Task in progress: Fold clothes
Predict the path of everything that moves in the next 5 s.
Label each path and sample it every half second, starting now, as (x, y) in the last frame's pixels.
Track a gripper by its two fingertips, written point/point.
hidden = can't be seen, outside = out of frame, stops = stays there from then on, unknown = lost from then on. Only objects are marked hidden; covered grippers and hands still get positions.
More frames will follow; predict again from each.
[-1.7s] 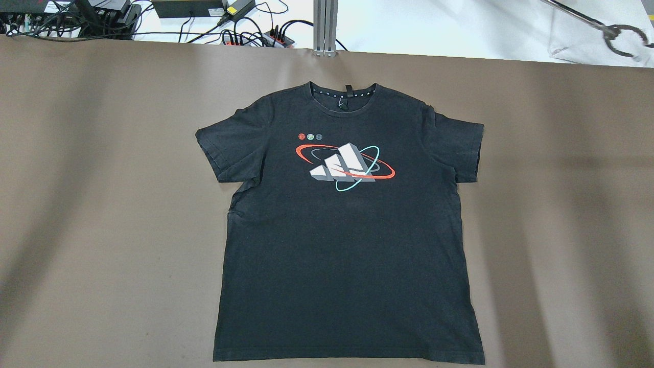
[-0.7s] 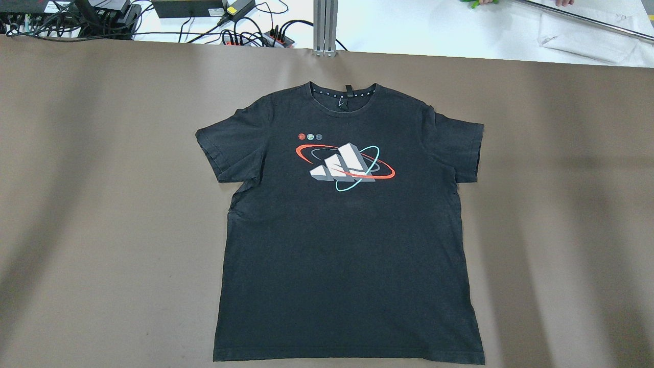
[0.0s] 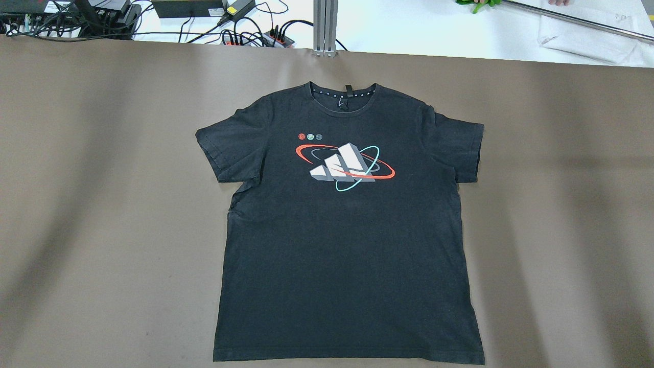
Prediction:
robot's left gripper: outside (10, 31)/(52, 49) (74, 33)/(110, 40) (117, 37)/(151, 39) (136, 38)/(170, 40) (142, 39)/(175, 41) (145, 38)/(178, 40) (145, 38)/(178, 40) (145, 39)/(178, 41) (147, 37)/(180, 39) (150, 33)/(183, 35)
robot's right gripper: outside (595, 125)/(629, 108) (547, 110)/(580, 98) (504, 106)/(535, 103) (483, 121)/(512, 121) (462, 133)/(490, 132) (461, 139)/(489, 135) (468, 138)/(495, 133) (477, 136)/(485, 134) (479, 131)/(482, 131) (469, 113)/(472, 113)

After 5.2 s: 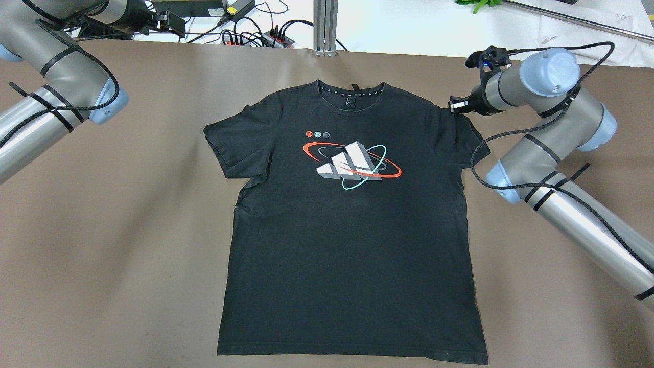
robot's left gripper: (151, 31)/(184, 34) (151, 30)/(185, 32) (155, 32)/(188, 35) (156, 31)/(190, 34) (163, 33)/(196, 34) (173, 37)/(206, 37) (184, 45)/(216, 45) (196, 72)/(227, 71) (195, 106)/(226, 106) (197, 125)/(228, 127) (195, 132)/(225, 134)
robot's right gripper: (454, 112)/(457, 111) (407, 122)/(409, 121) (387, 127)/(391, 126) (382, 127)/(410, 121) (407, 109)/(439, 104) (465, 93)/(495, 87) (494, 91)/(522, 88) (497, 90)/(525, 89) stops

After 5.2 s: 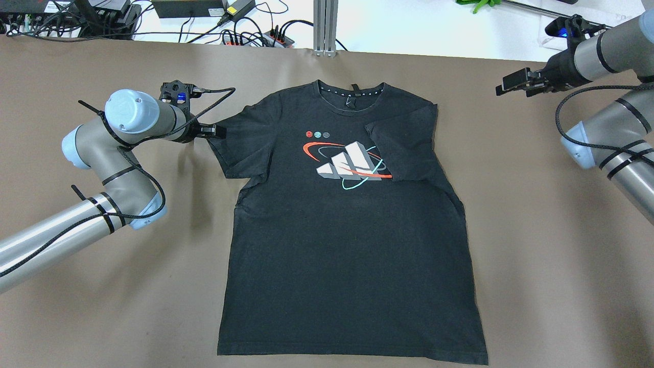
robot's left gripper: (195, 133)/(224, 135) (207, 134)/(221, 134) (217, 131)/(218, 131) (232, 113)/(233, 113) (290, 119)/(291, 119) (308, 113)/(309, 113) (307, 106)/(327, 104) (264, 114)/(299, 107) (221, 154)/(256, 144) (221, 221)/(256, 212) (222, 239)/(257, 231)
robot's right gripper: (497, 92)/(525, 93) (497, 92)/(525, 94) (499, 94)/(527, 95) (500, 95)/(528, 97) (502, 97)/(530, 99) (501, 98)/(529, 100) (500, 96)/(528, 97) (506, 110)/(533, 111) (540, 175)/(565, 178) (553, 239)/(573, 243) (528, 279)/(547, 284)

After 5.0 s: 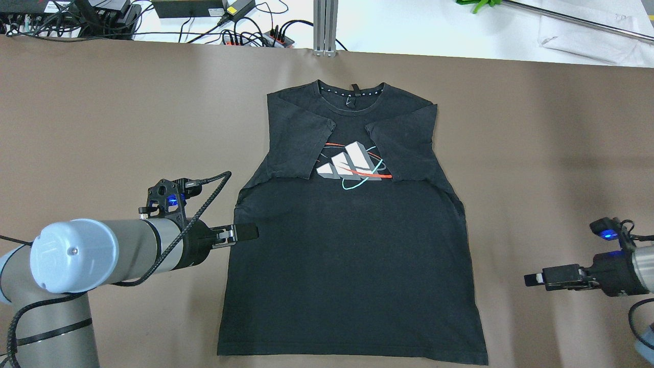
robot's left gripper: (222, 239)/(257, 232) (223, 244)/(259, 237) (223, 245)/(259, 238) (220, 246)/(256, 239) (221, 249)/(256, 242) (220, 249)/(256, 243) (223, 253)/(259, 247) (233, 277)/(269, 271) (217, 318)/(251, 317) (207, 328)/(241, 327) (221, 330)/(255, 329)
robot's right gripper: (527, 279)/(546, 284) (492, 298)/(514, 304) (480, 314)/(502, 320) (471, 335)/(493, 339) (467, 343)/(489, 346) (463, 347)/(484, 350) (471, 347)/(472, 347) (482, 345)/(482, 345) (488, 333)/(488, 333) stops

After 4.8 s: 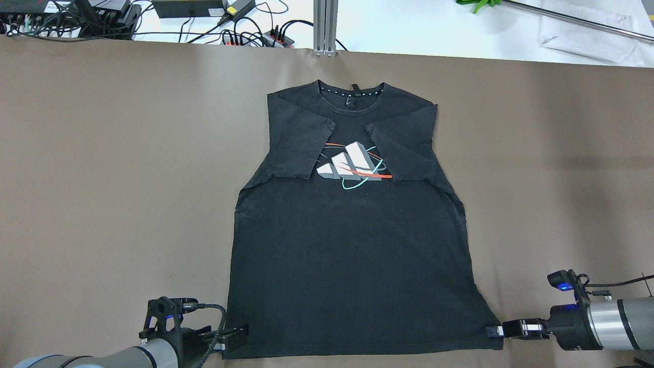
black printed t-shirt: (355, 229) (355, 229) (355, 229) (355, 229) (355, 229) (356, 228) (357, 228) (359, 236) (362, 250) (361, 242) (360, 234)
robot's left gripper: (214, 329)/(248, 328) (222, 331)/(255, 330) (222, 335)/(256, 334) (224, 340)/(255, 340) (226, 344)/(255, 345) (243, 345)/(249, 345) (246, 339)/(247, 339) (236, 325)/(237, 325) (214, 365)/(215, 366) (205, 364)/(206, 365) (224, 290)/(225, 291)
robot's right gripper: (486, 331)/(487, 331) (486, 330)/(487, 331) (487, 328)/(487, 328) (487, 328)/(487, 328) (487, 327)/(487, 327) (487, 327)/(487, 327) (487, 327)/(487, 327) (495, 340)/(496, 340) outside (523, 345)/(523, 345) (520, 258)/(520, 258)

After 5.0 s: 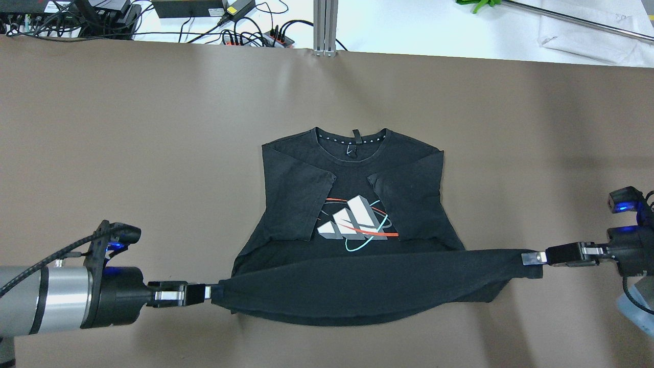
black printed t-shirt: (360, 234) (361, 222) (363, 210) (359, 200) (362, 192) (360, 188) stops
robot's left gripper: (224, 289)/(225, 289) (235, 226)/(236, 226) (238, 196)/(239, 196) (233, 152)/(233, 151) (244, 136)/(245, 136) (239, 129)/(240, 128) (234, 130)/(235, 130) (238, 126)/(239, 126) (224, 117)/(242, 110) (212, 113)/(242, 101) (211, 112)/(241, 100)
robot's right gripper: (520, 257)/(520, 257) (507, 201)/(507, 201) (488, 160)/(488, 160) (484, 143)/(485, 143) (477, 126)/(477, 126) (466, 119)/(466, 119) (465, 119)/(466, 119) (456, 111)/(457, 111) (455, 115)/(474, 110) (471, 153)/(502, 145) (471, 190)/(503, 185)

